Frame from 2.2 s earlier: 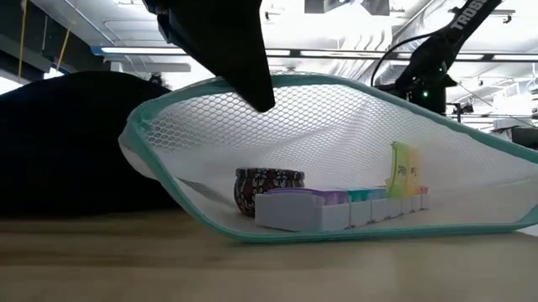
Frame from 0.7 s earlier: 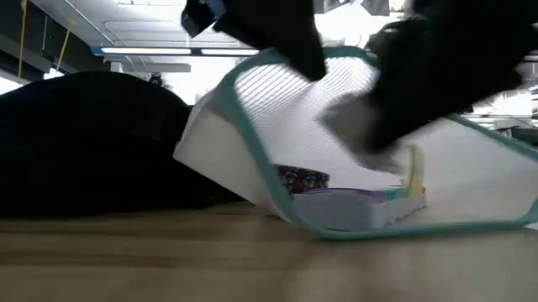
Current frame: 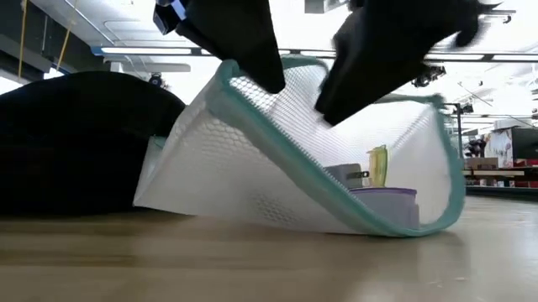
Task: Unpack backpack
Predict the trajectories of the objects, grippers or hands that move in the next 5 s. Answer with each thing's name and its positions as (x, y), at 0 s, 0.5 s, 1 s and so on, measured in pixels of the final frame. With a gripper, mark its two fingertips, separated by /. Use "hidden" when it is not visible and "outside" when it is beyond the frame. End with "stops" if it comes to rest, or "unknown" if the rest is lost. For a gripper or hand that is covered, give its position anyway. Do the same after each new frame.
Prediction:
white mesh pouch with teal zipper: (307, 159) (318, 158) (294, 158) (294, 159) (297, 157) (299, 154) stops
pill organizer with colorful lids: (377, 207) (370, 207) (294, 186) (311, 201) (312, 202) (314, 202) (316, 203) stops
white wall charger: (340, 179) (340, 180) hidden (290, 188) hidden hidden hidden hidden hidden hidden hidden
robot's left gripper: (281, 92)/(281, 92) (282, 91)/(282, 91) (284, 92)/(284, 92) (279, 94)/(279, 94) (273, 94)/(273, 94) (266, 96)/(266, 96) (264, 97)/(264, 97) (261, 96)/(261, 96) (261, 96)/(261, 96) (260, 95)/(260, 95) (257, 94)/(257, 94)
robot's right gripper: (322, 136)/(317, 121) (514, 229)/(435, 205) (282, 190)/(284, 185) (326, 209)/(315, 204) (277, 196)/(280, 190) outside/(376, 8) (374, 65)/(380, 67) (350, 149)/(371, 148) (358, 188)/(381, 180) (375, 188)/(388, 182) (403, 143)/(406, 141)

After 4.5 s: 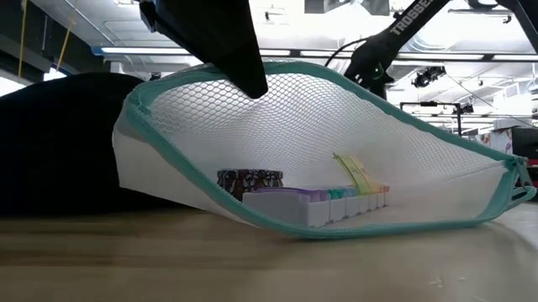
white mesh pouch with teal zipper: (302, 155) (303, 155) (304, 155) (304, 156) (305, 156) (306, 155) (313, 154) (327, 150) (348, 145) (355, 140) (334, 143)
pill organizer with colorful lids: (319, 204) (320, 204) (321, 205) (323, 206) (323, 206) (325, 206) (332, 206) (347, 204) (374, 204) (379, 205) (368, 205)
small dark floral pot: (250, 191) (250, 192) (250, 192) (250, 192) (251, 192) (252, 193) (258, 193) (274, 192) hidden (308, 190) (303, 191)
flat gray case: hidden hidden hidden hidden hidden hidden (425, 117) hidden (395, 82) (378, 99) (358, 136)
robot's left gripper: (260, 95)/(260, 95) (257, 94)/(257, 94) (256, 94)/(256, 94) (255, 96)/(255, 96) (255, 96)/(255, 96) (253, 96)/(253, 96) (258, 90)/(258, 90) (275, 87)/(275, 87) (313, 55)/(313, 55) (313, 56)/(313, 56) (296, 66)/(296, 66)
robot's right gripper: (375, 188)/(388, 182) (403, 143)/(406, 141) (395, 153)/(402, 148) (393, 182)/(402, 175) (394, 194)/(400, 187) (404, 174)/(408, 169) (462, 102)/(451, 110) outside outside/(492, 163) (402, 169)/(379, 151) (416, 175)/(394, 158)

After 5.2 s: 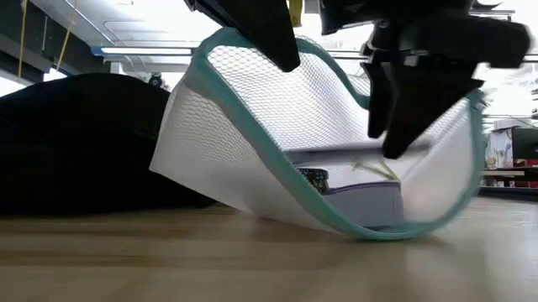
white mesh pouch with teal zipper: (321, 147) (318, 147) (332, 144) (338, 144) (341, 145) (343, 147) (348, 147) (353, 147) (357, 147) (344, 147) (335, 147)
pill organizer with colorful lids: (363, 204) (363, 204) (363, 206) (365, 206) (365, 207) (364, 207) (371, 206) (377, 205) (384, 204) (393, 206) (391, 206)
small dark floral pot: (299, 191) (294, 194) (296, 195) (297, 193) (298, 192) (299, 192) (306, 192) (313, 193) (319, 193) hidden hidden
flat gray case: (353, 154) (340, 170) (393, 179) (408, 182) (413, 183) (425, 186) (455, 203) (485, 220) (514, 237) (500, 229) (501, 230)
rolled white plastic bag: hidden hidden hidden hidden hidden hidden hidden hidden (467, 113) (353, 143) (371, 170)
robot's left gripper: (295, 70)/(295, 70) (284, 73)/(284, 73) (286, 71)/(286, 71) (286, 71)/(286, 71) (284, 73)/(284, 73) (284, 77)/(284, 77) (284, 77)/(284, 77) (288, 73)/(288, 73) (308, 80)/(308, 80) (319, 68)/(319, 68) (317, 70)/(317, 70)
robot's right gripper: (385, 166)/(372, 145) (388, 150)/(372, 127) outside/(468, 53) (428, 11)/(422, 14) (411, 135)/(423, 127) (409, 176)/(428, 172) (437, 182)/(437, 182) (446, 90)/(446, 90) (498, 151)/(498, 151) (349, 148)/(348, 145) (479, 132)/(409, 128)

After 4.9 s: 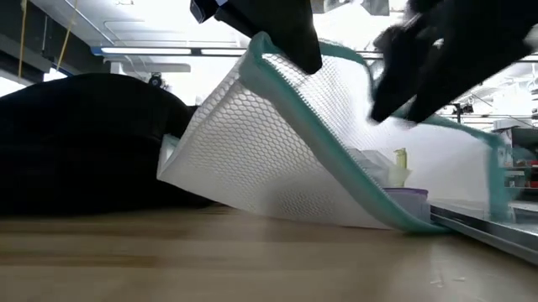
white mesh pouch with teal zipper: (335, 147) (336, 147) (324, 147) (293, 149) (295, 148) (295, 153) (289, 162) (290, 165) (292, 166) (294, 167) (295, 168)
pill organizer with colorful lids: (391, 206) (391, 206) (376, 205) (324, 191) (327, 185) (323, 183) (312, 183) stops
flat gray case: (501, 230) (501, 230) (467, 221) (374, 210) (362, 211) (349, 212) (335, 209) (334, 209) (337, 208) (340, 208) (342, 208)
rolled white plastic bag: (370, 170) (374, 169) (359, 170) (311, 168) (324, 162) (317, 162) (305, 163) (300, 163) (297, 163) (298, 164) (301, 164)
robot's left gripper: (317, 70)/(317, 70) (316, 71)/(316, 71) (316, 72)/(316, 72) (309, 79)/(309, 79) (303, 81)/(303, 81) (305, 112)/(305, 112) (295, 117)/(295, 117) (293, 117)/(293, 117) (283, 119)/(283, 119) (263, 133)/(263, 133) (269, 134)/(269, 134)
robot's right gripper: (397, 141)/(370, 133) outside outside/(462, 271) (360, 227)/(352, 213) (430, 199)/(423, 188) (327, 213)/(329, 206) (339, 213)/(339, 206) (314, 197)/(319, 191) (413, 23)/(390, 39) (373, 83)/(379, 82) (357, 160)/(382, 161)

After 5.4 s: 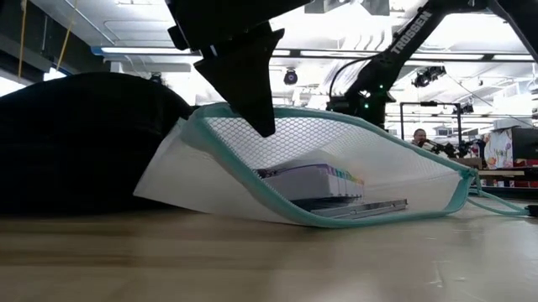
white mesh pouch with teal zipper: (297, 169) (297, 168) (300, 166) (302, 154) (295, 152) (298, 150) (302, 148) (303, 148) (311, 152) (349, 165) (379, 146)
pill organizer with colorful lids: (312, 183) (313, 183) (318, 183) (324, 184) (321, 186) (338, 183) (339, 185) (338, 186) (342, 186) (362, 184) (386, 175)
small dark floral pot: (259, 186) (260, 186) (267, 186) hidden hidden hidden hidden hidden hidden (273, 188) hidden
flat gray case: (345, 208) (346, 207) (350, 207) (356, 205) (346, 204) (349, 204) (356, 209) (357, 210) (359, 210) (365, 208) (374, 202)
rolled white plastic bag: (304, 164) (306, 164) (311, 163) (317, 163) hidden (324, 155) hidden hidden hidden hidden hidden
playing card box: hidden hidden (425, 38) (404, 67) (349, 117) (327, 133) (336, 153) (338, 158) (334, 157) (318, 156) (325, 154)
robot's left gripper: (270, 134)/(270, 134) (270, 133)/(270, 133) (274, 123)/(274, 123) (278, 89)/(278, 89) (277, 76)/(277, 76) (273, 78)/(273, 78) (266, 74)/(266, 74) (265, 75)/(265, 75) (268, 79)/(268, 79) (287, 126)/(288, 128) (252, 94)/(246, 104)
robot's right gripper: (357, 198)/(382, 194) (386, 187)/(388, 186) (417, 102)/(416, 102) (433, 153)/(428, 146) (326, 164)/(322, 152) (339, 169)/(319, 137) (403, 134)/(365, 95) (506, 151)/(457, 121) (463, 213)/(425, 176) (511, 187)/(507, 184) (504, 131)/(502, 130)

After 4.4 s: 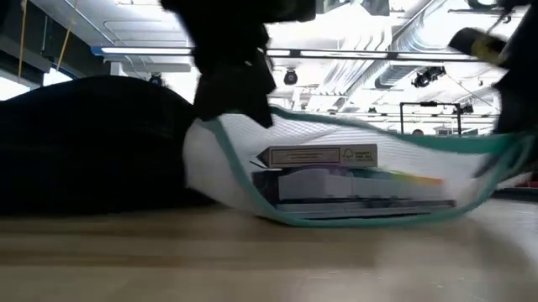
white mesh pouch with teal zipper: (343, 169) (373, 150) (388, 133) (381, 114) (372, 115) (360, 120) (354, 125) (359, 137) (367, 129) (370, 154) (370, 176)
pill organizer with colorful lids: (357, 185) (381, 177) (390, 168) (372, 152) (363, 158) (345, 178) (337, 186) (358, 182) (381, 163) hidden hidden
flat gray case: (363, 209) (373, 203) (369, 197) (339, 190) (333, 196) (325, 209) (317, 213) (344, 212) (380, 195) hidden hidden
playing card box: (317, 156) (324, 154) (324, 150) (313, 135) (301, 140) (276, 155) (279, 156) (297, 155) (331, 131) hidden hidden
robot's left gripper: (270, 122)/(270, 123) (270, 114)/(265, 124) outside (436, 14)/(484, 7) (450, 33)/(492, 23) outside (371, 33)/(372, 32) (153, 152)/(153, 152) outside outside outside
robot's right gripper: (485, 192)/(481, 189) (524, 140)/(522, 139) (483, 133)/(482, 132) (437, 43)/(436, 43) (442, 42)/(441, 43) (484, 68)/(475, 69) (499, 103)/(495, 103) outside outside outside outside

